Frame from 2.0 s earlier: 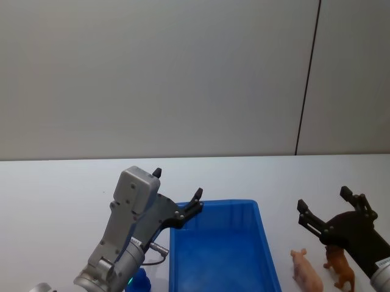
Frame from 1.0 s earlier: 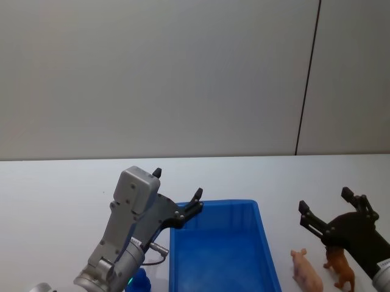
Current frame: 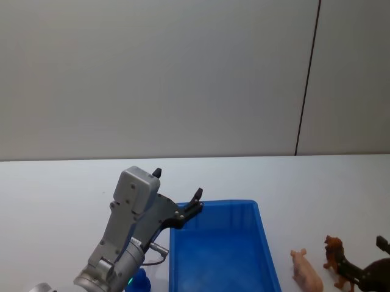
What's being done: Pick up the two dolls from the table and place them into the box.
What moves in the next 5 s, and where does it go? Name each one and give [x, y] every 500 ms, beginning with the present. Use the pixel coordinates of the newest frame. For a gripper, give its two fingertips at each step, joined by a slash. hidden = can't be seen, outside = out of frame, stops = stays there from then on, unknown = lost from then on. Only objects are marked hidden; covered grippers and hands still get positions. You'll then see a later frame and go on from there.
brown toy lion: [339, 263] [339, 263] [339, 263] [340, 260] [338, 236] [314, 201] [282, 218] [249, 248] [216, 279] stops
robot's right gripper: [337, 255]/[377, 242] [340, 272]/[378, 261] [335, 280]/[366, 271] [336, 278]/[351, 274] [337, 257]/[347, 254] [314, 217]/[324, 212] [258, 212]/[268, 206] [218, 229]/[235, 218] [223, 229]/[255, 208] [266, 230]/[301, 211] [291, 251]/[326, 234]

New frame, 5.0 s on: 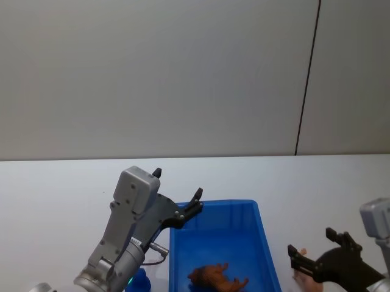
pink toy pig: [307, 273] [307, 273] [307, 273] [308, 267] [302, 240] [278, 224] [244, 243] [217, 257] [213, 254] stops
robot's left gripper: [158, 170]/[198, 189] [158, 170]/[198, 189] [158, 170]/[198, 189] [158, 170]/[198, 189] [158, 170]/[198, 189] [158, 170]/[198, 189] [158, 170]/[198, 189] [158, 169]/[198, 189] [158, 169]/[198, 189] [156, 172]/[195, 191] [129, 195]/[169, 213]
robot's right gripper: [291, 251]/[326, 234] [295, 273]/[330, 258] [296, 283]/[321, 273] [302, 281]/[315, 276] [302, 252]/[315, 246] [270, 222]/[283, 215] [233, 233]/[253, 222] [236, 240]/[268, 221] [271, 238]/[305, 220] [287, 237]/[322, 220] [292, 237]/[327, 220]

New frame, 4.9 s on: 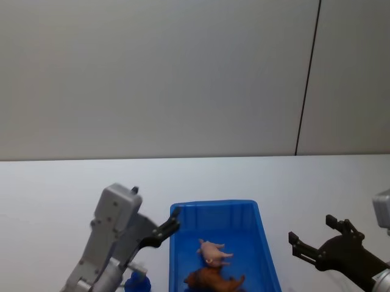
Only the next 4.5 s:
blue rounded toy: [138, 282] [138, 282] [138, 282] [138, 282] [138, 282] [136, 274] [142, 255] [161, 219] [181, 240] [193, 261]
robot's left gripper: [134, 189]/[174, 208] [115, 219]/[155, 235] [112, 250]/[151, 263] [117, 266]/[154, 279] [124, 273]/[158, 286] [134, 273]/[153, 281] [128, 242]/[142, 248] [154, 204]/[165, 210] [190, 192]/[215, 209] [197, 185]/[233, 210]

